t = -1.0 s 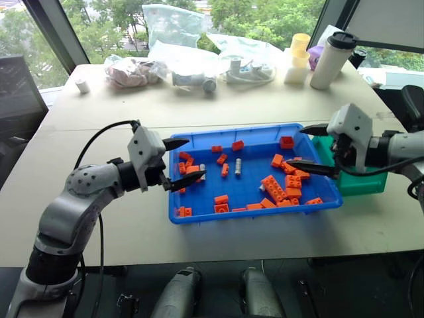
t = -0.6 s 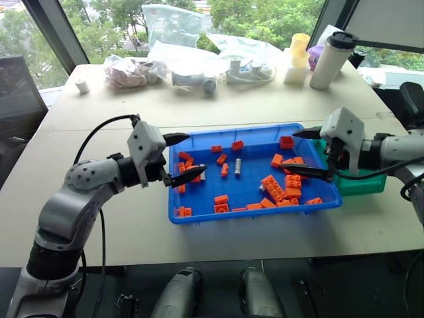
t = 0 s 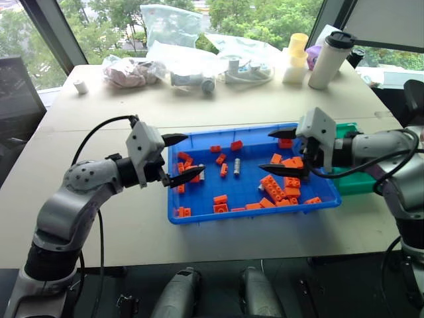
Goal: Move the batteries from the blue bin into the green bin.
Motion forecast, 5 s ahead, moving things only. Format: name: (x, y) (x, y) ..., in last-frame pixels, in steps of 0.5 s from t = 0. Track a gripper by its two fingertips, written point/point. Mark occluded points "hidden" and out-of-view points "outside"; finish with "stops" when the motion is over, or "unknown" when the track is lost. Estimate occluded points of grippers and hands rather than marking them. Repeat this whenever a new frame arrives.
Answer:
gray battery: (202, 172) (201, 172) (197, 173) (197, 173) (245, 133) (337, 140) (335, 171) hidden hidden hidden (343, 178)
gray battery: (237, 167) hidden hidden hidden (237, 167) (234, 166) (234, 166) (234, 166) (234, 166) (234, 167) (326, 133)
left gripper: (188, 136)/(205, 167) (165, 129)/(185, 158) (156, 128)/(176, 156) (157, 128)/(177, 157) (168, 129)/(187, 158) (192, 133)/(208, 162) (191, 131)/(207, 161) (188, 132)/(205, 161) (184, 132)/(202, 161) (183, 133)/(201, 161) (187, 134)/(205, 164)
right gripper: (268, 134)/(258, 166) (204, 154)/(202, 183) (197, 163)/(196, 189) (196, 164)/(196, 183) (244, 123)/(240, 143) (344, 132)/(326, 148) (344, 103)/(320, 130) (293, 127)/(278, 152) (242, 152)/(236, 175) (235, 158)/(231, 175) (331, 124)/(317, 141)

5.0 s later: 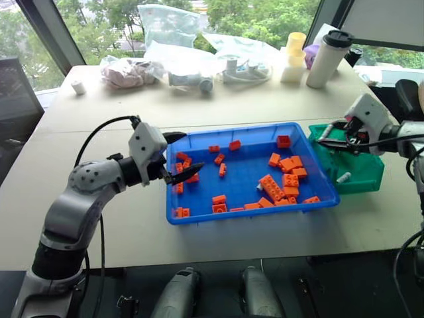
gray battery: (326, 133) (333, 160) (335, 161) (336, 160) hidden hidden hidden hidden hidden (334, 161) (334, 161)
gray battery: (265, 185) (265, 185) (265, 186) (266, 186) (264, 187) (262, 187) (261, 186) (259, 185) (259, 185) (263, 149) (341, 136)
long orange brick: (272, 188) (272, 188) (272, 188) (273, 188) (273, 185) (254, 174) (222, 175) (216, 180) stops
right gripper: (331, 124)/(317, 141) (345, 132)/(330, 156) (298, 126)/(285, 155) (273, 171)/(265, 196) (273, 175)/(267, 191) (257, 161)/(250, 178) (247, 152)/(240, 176) (266, 160)/(262, 186) (257, 169)/(254, 190) (268, 146)/(265, 152) (346, 136)/(343, 141)

